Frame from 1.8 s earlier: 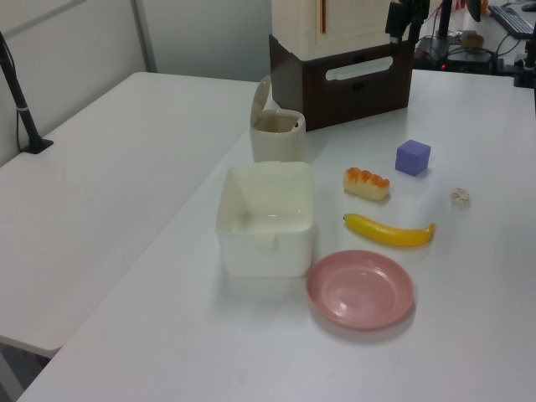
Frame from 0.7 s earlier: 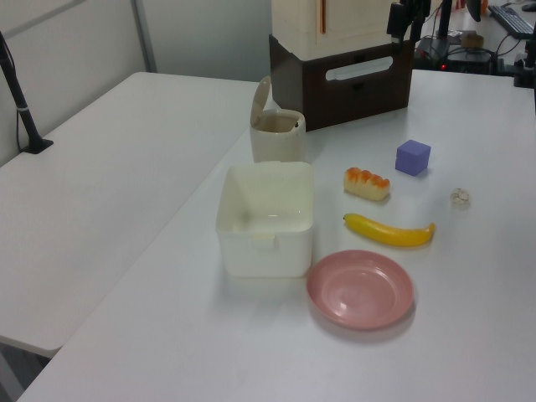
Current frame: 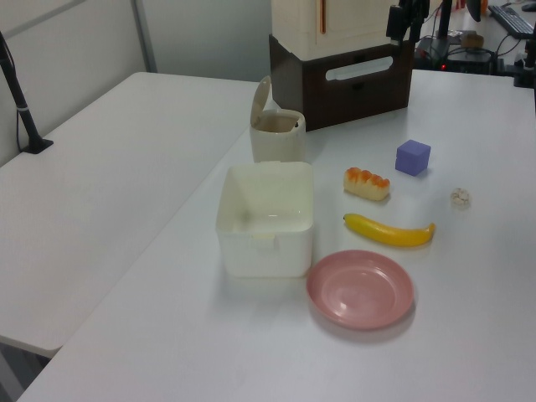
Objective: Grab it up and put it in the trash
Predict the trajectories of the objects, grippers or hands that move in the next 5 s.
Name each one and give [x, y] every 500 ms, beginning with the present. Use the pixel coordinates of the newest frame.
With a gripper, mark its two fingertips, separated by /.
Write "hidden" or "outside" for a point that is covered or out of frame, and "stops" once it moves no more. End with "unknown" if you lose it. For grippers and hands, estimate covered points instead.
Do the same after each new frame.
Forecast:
gripper: [413, 42]/[396, 56] [413, 43]/[396, 58] [410, 48]/[394, 64] [409, 48]/[393, 64] [416, 49]/[401, 65] [415, 56]/[402, 74] [427, 97]/[427, 124] [447, 123]/[455, 152] [455, 138]/[467, 168] [433, 147]/[458, 169] [440, 154]/[469, 171]

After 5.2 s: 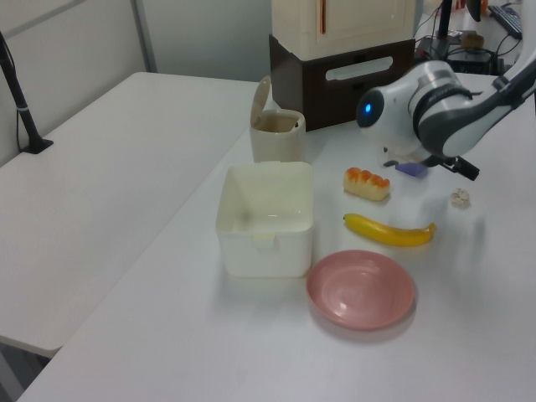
crumpled paper ball: [460, 199] [460, 199] [460, 199] [450, 191] [414, 154] [356, 118] [305, 106] [288, 95] [278, 112] hidden hidden
gripper: [445, 160]/[474, 176] [450, 181]/[480, 195] [459, 188]/[468, 193] [459, 188]/[463, 190] [418, 142]/[420, 145] [366, 116]/[365, 119] [308, 103]/[306, 105] [298, 100]/[296, 102] [286, 116]/[284, 117] [286, 107]/[276, 116] [300, 89]/[283, 104]

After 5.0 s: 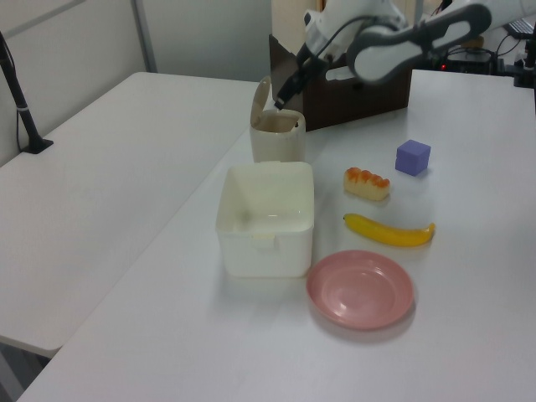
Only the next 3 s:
gripper: [297, 92]/[280, 106] [364, 53]/[346, 68] [418, 16]/[397, 29] [426, 32]/[405, 43] [424, 37]/[401, 47] [424, 36]/[401, 47] [416, 43]/[392, 53]

